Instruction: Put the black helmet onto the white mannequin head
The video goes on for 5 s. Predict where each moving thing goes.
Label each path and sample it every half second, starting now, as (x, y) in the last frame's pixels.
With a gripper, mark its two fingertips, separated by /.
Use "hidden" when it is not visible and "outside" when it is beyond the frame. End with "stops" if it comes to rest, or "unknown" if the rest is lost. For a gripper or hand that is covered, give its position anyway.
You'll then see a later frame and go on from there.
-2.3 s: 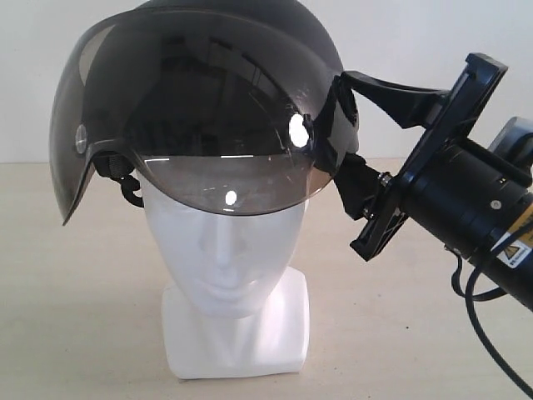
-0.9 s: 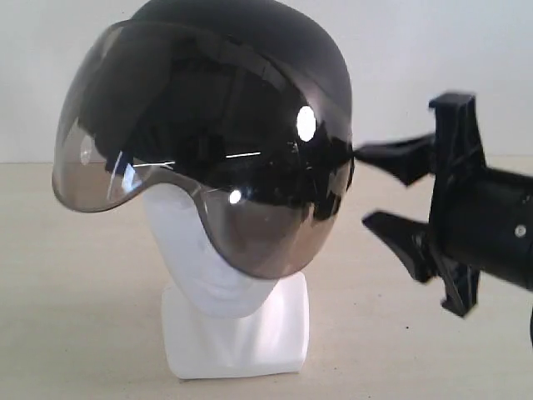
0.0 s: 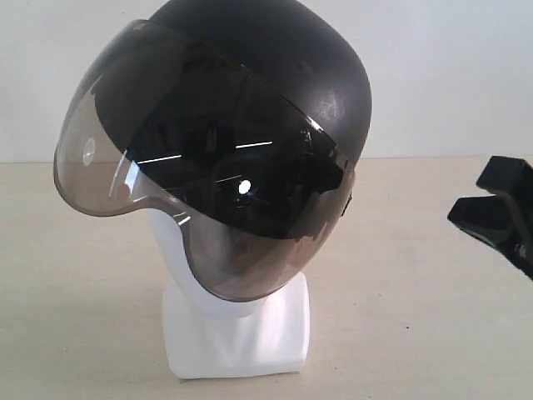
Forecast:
right gripper: (450, 214)/(450, 217) (441, 178)/(441, 182) outside (381, 202)/(381, 210) (361, 194)/(361, 201) (335, 180)/(335, 188) (334, 152)/(334, 160) (332, 138)/(332, 146) (356, 158)/(356, 167) (392, 197)/(393, 205) (405, 214)/(406, 223)

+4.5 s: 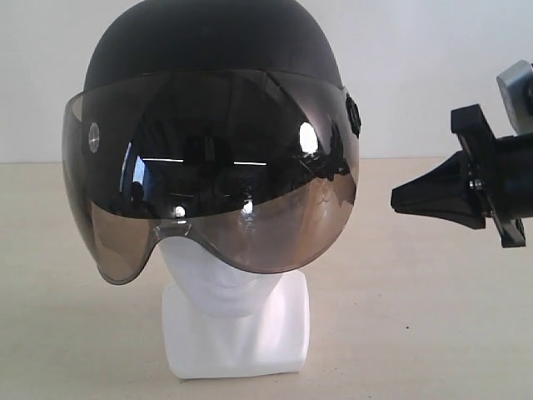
black helmet with tinted visor: (211, 140) (211, 140) (211, 140) (211, 140) (211, 140) (211, 142) (211, 143) (211, 146) (212, 151) stops
left gripper: outside outside outside outside (75, 54)/(75, 60) (80, 66)/(80, 72) (86, 80)/(86, 86) (93, 100)/(93, 106) (98, 134)/(98, 140) (100, 142)/(100, 147) (94, 145)/(94, 151)
right gripper: (392, 197)/(393, 205) (405, 214)/(406, 223) outside outside (361, 8)/(361, 17) (336, 27)/(336, 35) (305, 51)/(305, 58) (281, 78)/(281, 85) (286, 110)/(286, 117) (292, 115)/(292, 121) (297, 119)/(297, 126)

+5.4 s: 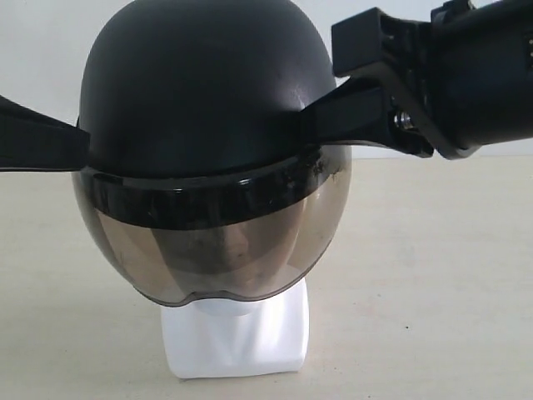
black helmet with tinted visor: (212, 151) (212, 154) (212, 155) (217, 154) stops
left gripper: (88, 148)/(88, 153) (33, 88)/(33, 94) (32, 90)/(32, 95) (54, 121)/(53, 126) (78, 155)/(77, 161) (73, 172)/(71, 177) (38, 161)/(36, 167) (26, 139)/(24, 145) (32, 115)/(31, 120) (43, 98)/(43, 103) (72, 109)/(72, 114)
right gripper: (301, 123)/(301, 130) (331, 145)/(331, 151) (427, 122)/(427, 128) (431, 114)/(431, 120) (408, 113)/(408, 119) (401, 119)/(401, 124) (423, 110)/(423, 115) (432, 112)/(432, 118) (426, 131)/(425, 137) (414, 146)/(413, 152) (387, 142)/(386, 149)

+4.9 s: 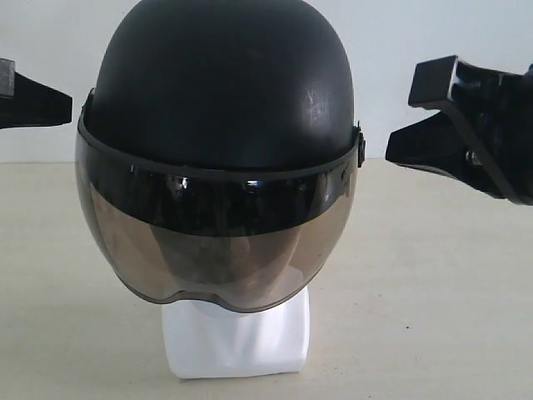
left gripper: (71, 107)/(71, 112) (77, 113)/(77, 119) (84, 119)/(82, 125) (90, 125)/(88, 131) (92, 140)/(91, 146) (78, 144)/(77, 150) (70, 148)/(68, 153) (29, 124)/(28, 129) outside outside outside
right gripper: (389, 144)/(387, 151) (381, 135)/(380, 141) (374, 125)/(372, 132) (366, 116)/(365, 123) (366, 104)/(365, 111) (362, 112)/(361, 119) (385, 78)/(381, 84) (421, 134)/(420, 140) (433, 173)/(433, 179) stops

